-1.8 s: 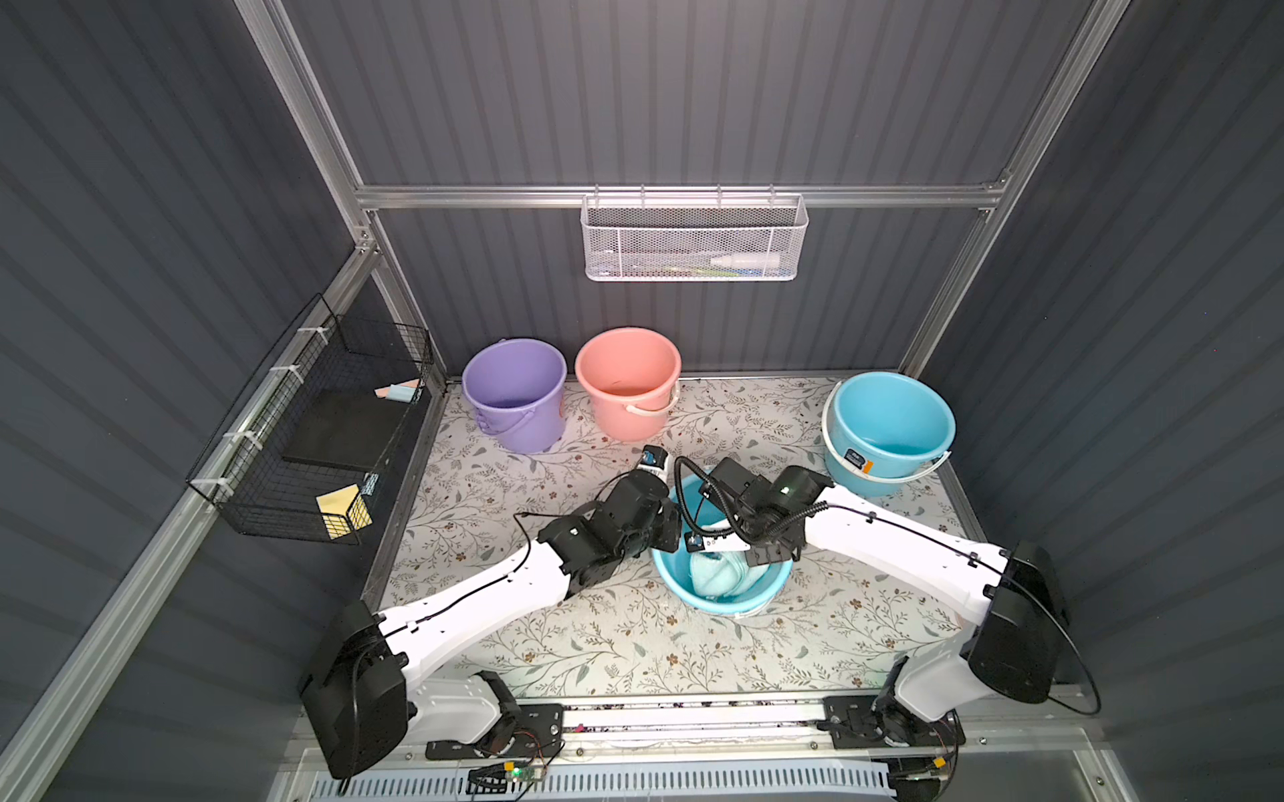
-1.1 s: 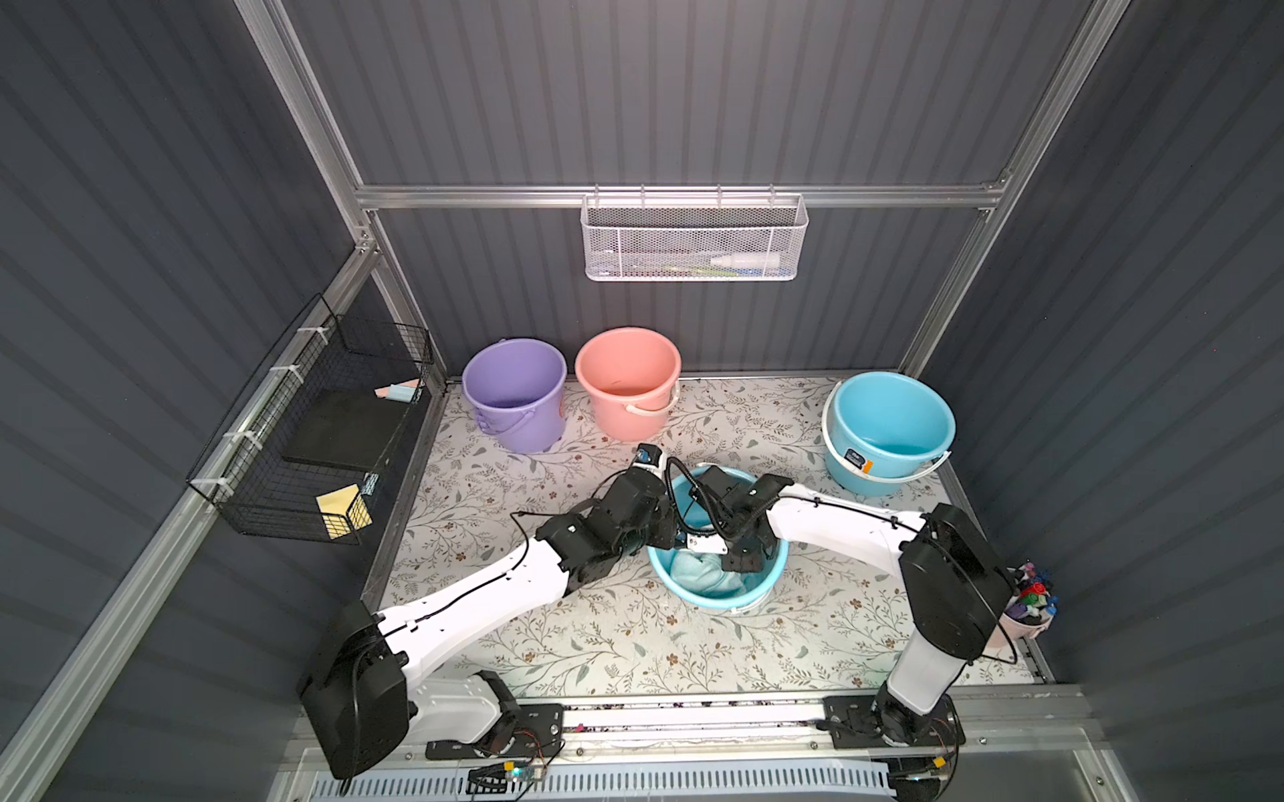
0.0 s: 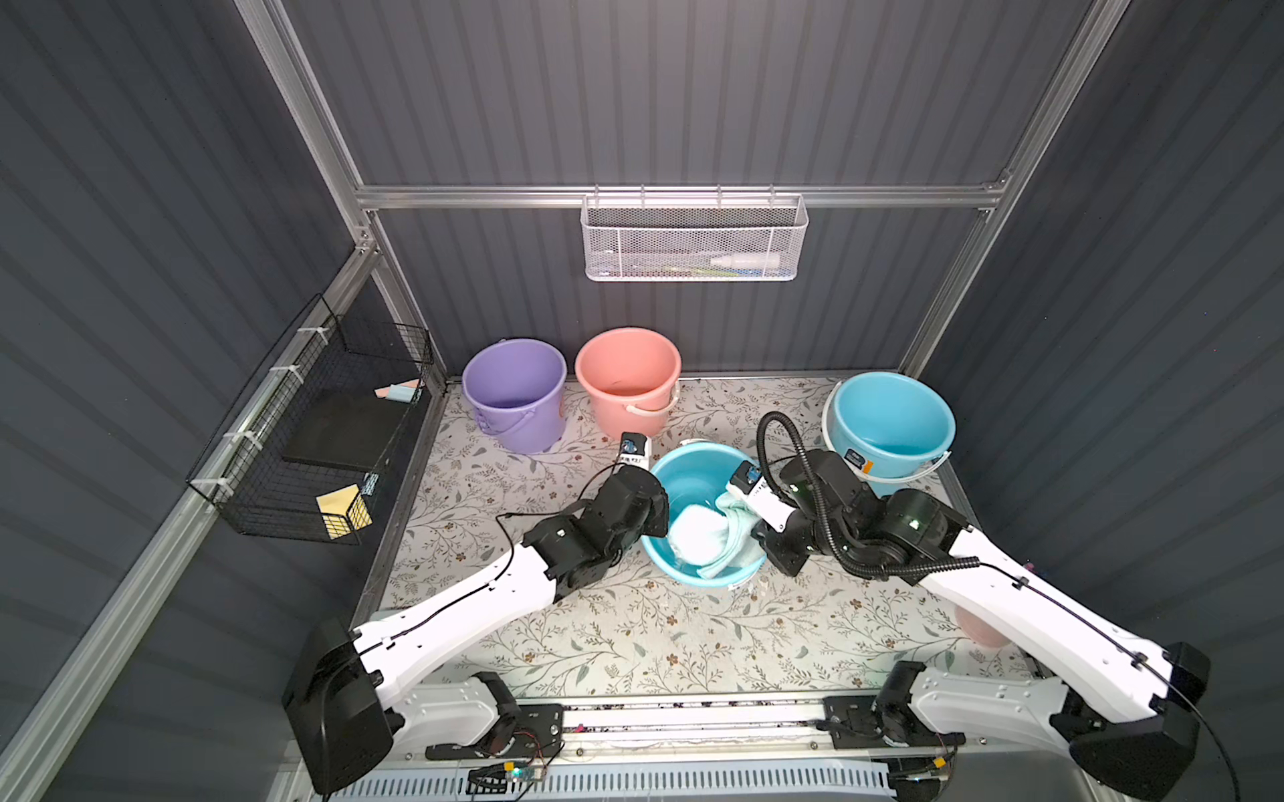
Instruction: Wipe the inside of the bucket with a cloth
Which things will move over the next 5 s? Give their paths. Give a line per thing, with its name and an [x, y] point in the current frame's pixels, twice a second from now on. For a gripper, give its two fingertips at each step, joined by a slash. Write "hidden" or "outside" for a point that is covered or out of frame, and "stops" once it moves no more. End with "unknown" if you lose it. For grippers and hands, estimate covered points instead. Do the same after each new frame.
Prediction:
mint green cloth: [714, 533] [708, 533] [700, 547] [688, 553] [688, 555] [702, 553] [696, 547] stops
robot's right gripper: [752, 533]/[754, 530] [741, 557]/[744, 556] [713, 561]/[715, 560] [699, 566]/[702, 565] [693, 560]/[695, 559] [712, 564]/[715, 563] [694, 571]/[696, 570] [672, 561]/[675, 562] [670, 560]/[672, 561] [674, 558]/[677, 559] [682, 556]/[685, 557]

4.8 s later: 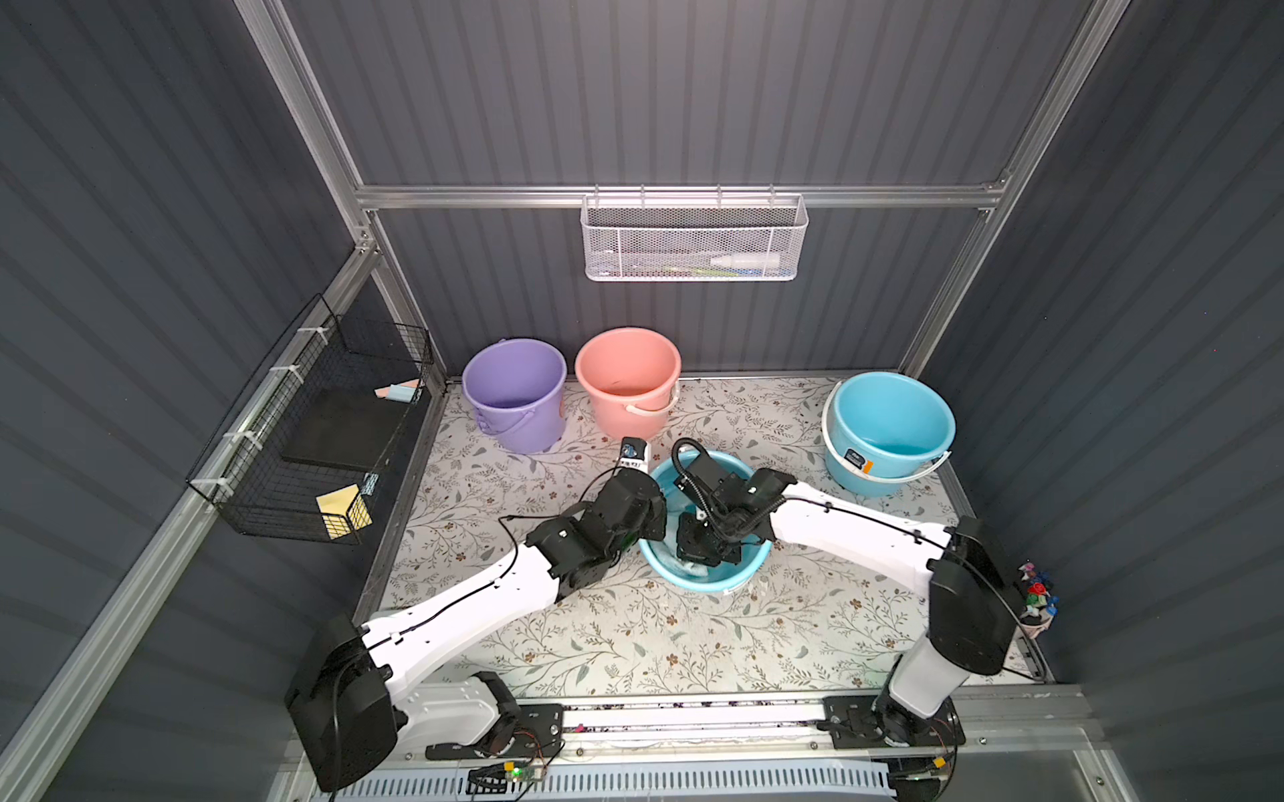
light blue bucket: [704, 521] [707, 517] [710, 512] [710, 510] [707, 514] [711, 516] [717, 514] [722, 526] [728, 543] stops
mint green cloth: [692, 545] [691, 528] [691, 511] [691, 504] [692, 511] [695, 520] [703, 507] [708, 477] [708, 472] [707, 489] [700, 523]
robot's left gripper: [649, 493]/[656, 494] [653, 494]/[660, 495] [657, 487]/[664, 488] [658, 487]/[665, 488] [647, 491]/[654, 492] [656, 496]/[663, 497] [663, 487]/[670, 487] [672, 492]/[678, 493] [683, 507]/[689, 508] stops
robot's right gripper: [683, 558]/[686, 558] [667, 534]/[669, 536] [664, 506]/[666, 508] [667, 512]/[669, 514] [664, 521]/[666, 523] [675, 527]/[677, 529] [687, 512]/[690, 513] [728, 478]/[731, 477] [722, 490]/[723, 486] [722, 483]/[722, 480] [715, 516]/[714, 514]

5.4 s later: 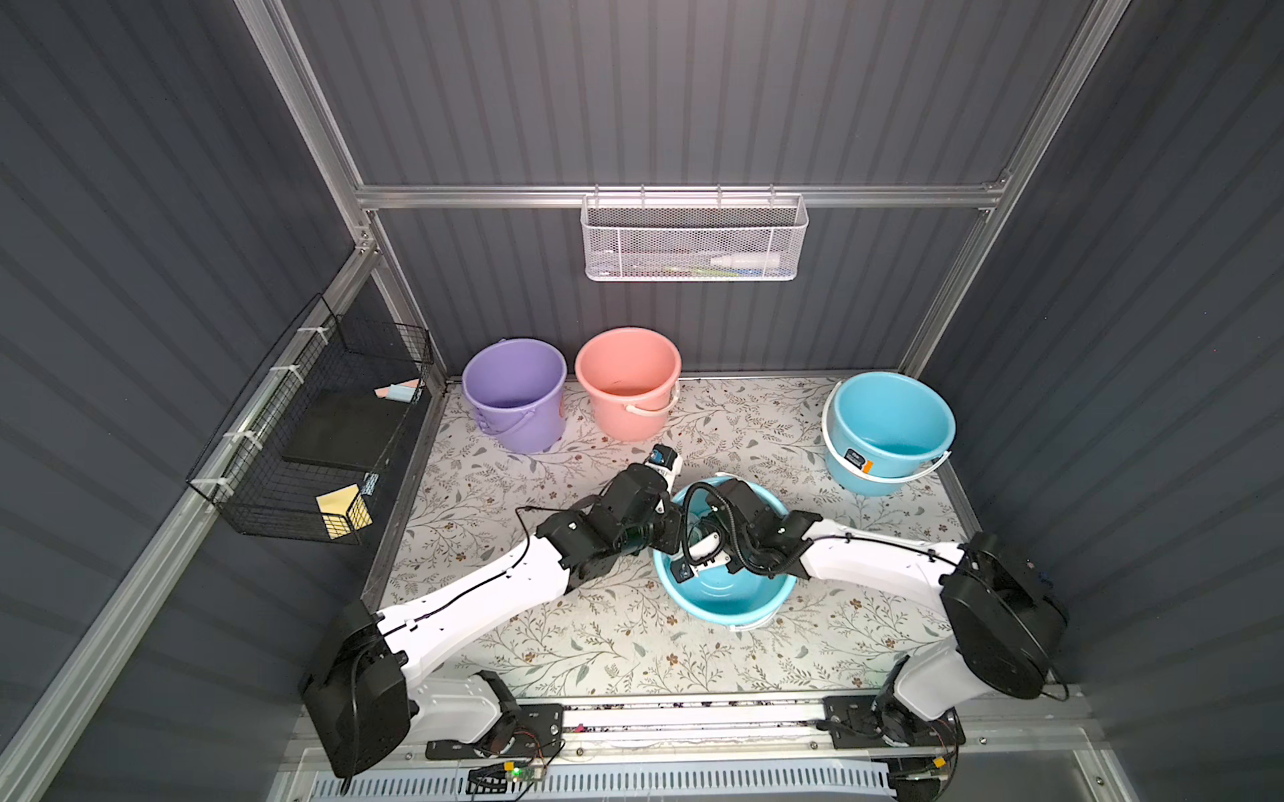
light blue bucket: [726, 551] [722, 546] [722, 538] [722, 533] [722, 535] [717, 528] [720, 535] [714, 539] [708, 538] [707, 525] [714, 523]
mint green cloth: [700, 535] [700, 537] [711, 539] [742, 547] [718, 517] [716, 498] [762, 525] [711, 551] [673, 559] [686, 507] [702, 507]
robot's left gripper: [680, 512]/[686, 514] [670, 506]/[677, 509] [673, 497]/[680, 499] [672, 496]/[679, 498] [675, 498]/[681, 500] [668, 492]/[675, 494] [669, 498]/[675, 500] [659, 508]/[666, 510] [657, 510]/[664, 511] [655, 496]/[662, 497] [660, 495]/[667, 496]
robot's right gripper: [708, 535]/[707, 533] [697, 531]/[696, 529] [716, 530]/[714, 528] [756, 510]/[754, 507] [732, 484]/[730, 482] [723, 469]/[721, 467] [782, 498]/[781, 495] [762, 578]/[761, 575] [680, 549]/[681, 546] [701, 468]/[704, 466] [745, 482]/[747, 480]

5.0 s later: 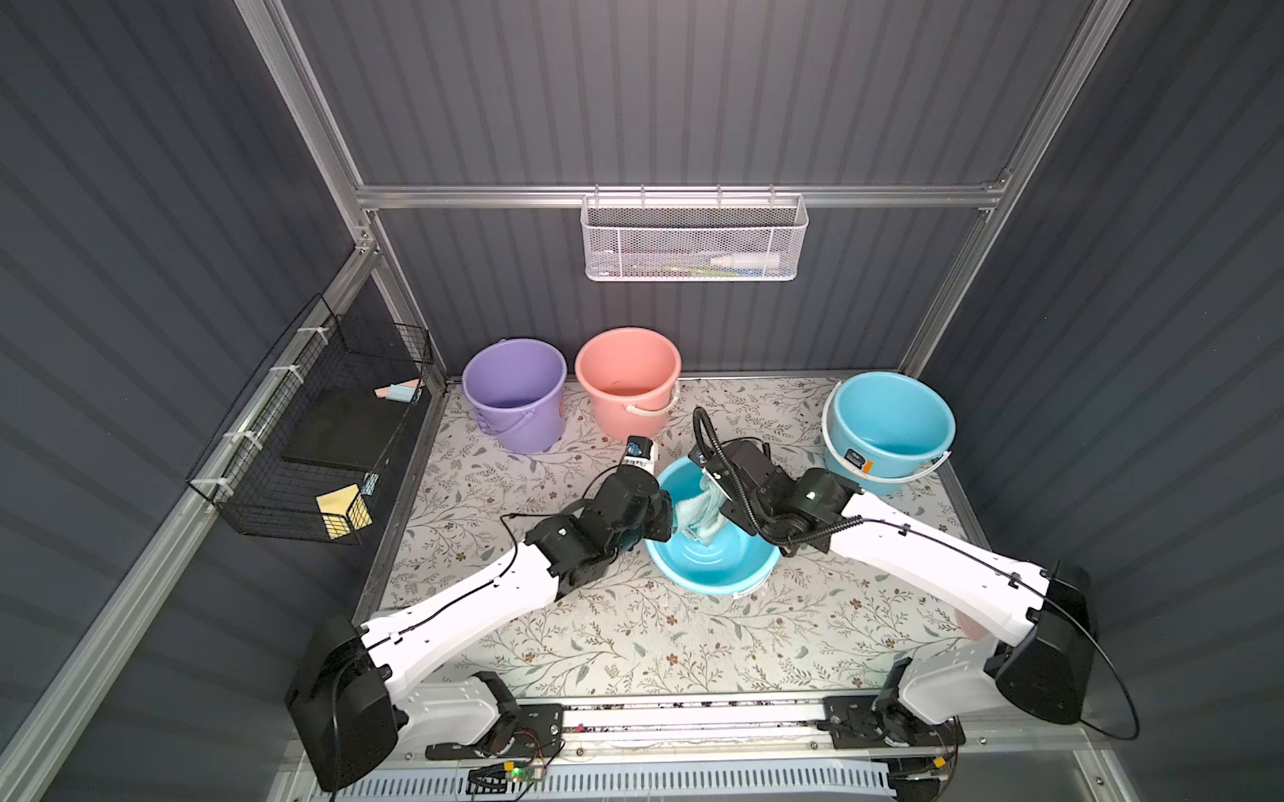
light blue bucket: [714, 523] [714, 534] [714, 545] [712, 543] [710, 537] [717, 527] [738, 512] [759, 496] [772, 435] [765, 403] [768, 415]
mint green cloth: [702, 507] [701, 536] [700, 566] [694, 549] [687, 522] [703, 495] [754, 471] [805, 447] [835, 421] [833, 418] [822, 417]
robot's left gripper: [660, 495]/[667, 496] [661, 507]/[668, 509] [660, 513]/[667, 514] [658, 510]/[664, 512] [658, 507]/[665, 508] [659, 500]/[666, 501] [666, 502]/[673, 504] [700, 473]/[707, 474] [710, 420]/[716, 420] [713, 387]/[719, 385] [714, 387]/[732, 383]
robot's right gripper: [745, 482]/[747, 480] [765, 538]/[766, 535] [740, 580]/[741, 578] [688, 544]/[690, 542] [682, 492]/[684, 490] [710, 475]/[712, 472] [776, 494]/[779, 492] [843, 434]/[846, 433] [881, 409]/[885, 408] [874, 399]/[879, 398] [865, 399]/[869, 397]

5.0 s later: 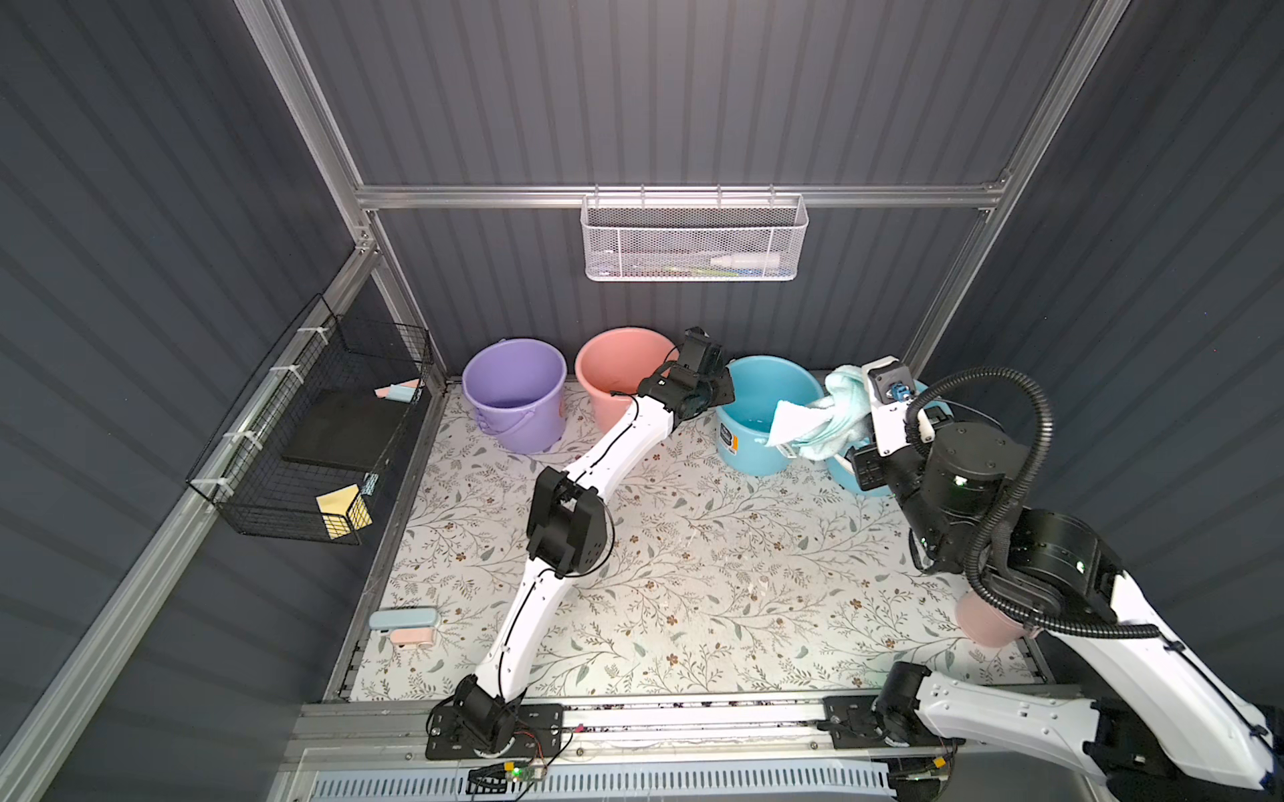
pink bucket: [628, 383] [628, 383] [628, 383] [628, 383] [631, 384] [633, 394] [658, 440] [689, 493] [681, 514] stops
mint green cloth: [823, 417] [809, 417] [796, 418] [790, 419] [790, 419] [789, 422] [774, 433] [759, 450] [757, 464] [739, 470] [719, 476]
robot's left gripper: [714, 388]/[732, 384] [697, 358]/[720, 352] [590, 363]/[615, 350] [572, 385]/[595, 371] [582, 391]/[596, 382] [584, 396]/[589, 392] [587, 409]/[593, 406] [630, 489]/[637, 488] [622, 469]/[639, 470] [621, 488]/[632, 489] [623, 492]/[630, 493]
robot's right gripper: [865, 399]/[870, 397] [861, 397]/[865, 395] [835, 399]/[839, 398] [833, 400]/[837, 399] [833, 402]/[837, 400] [831, 402]/[835, 401] [816, 409]/[819, 407] [798, 442]/[801, 440] [794, 448]/[797, 446] [792, 454]/[795, 452] [765, 457]/[768, 456]

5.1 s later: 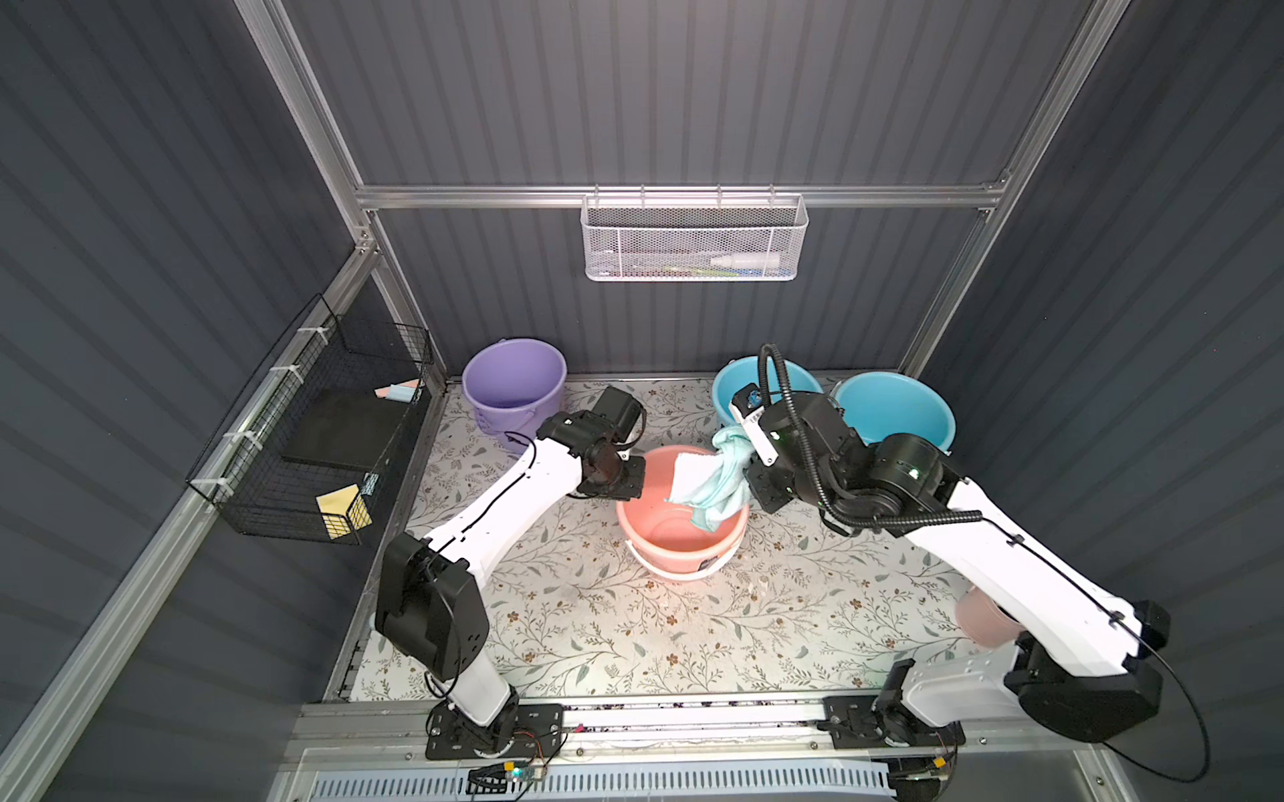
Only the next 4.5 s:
pink bucket: [682, 511] [680, 479] [676, 503] [680, 498] [683, 492] [686, 490] stops
mint green cloth: [714, 477] [668, 485] [656, 499] [658, 503] [660, 507] [663, 494] stops
robot's right gripper: [753, 461]/[755, 459] [703, 484]/[706, 482] [684, 491]/[687, 490] [672, 507]/[675, 506] [678, 519]/[689, 515] [666, 496]/[702, 487] [664, 499]/[705, 490] [644, 504]/[687, 495] [652, 492]/[669, 489] [676, 476]/[678, 475]

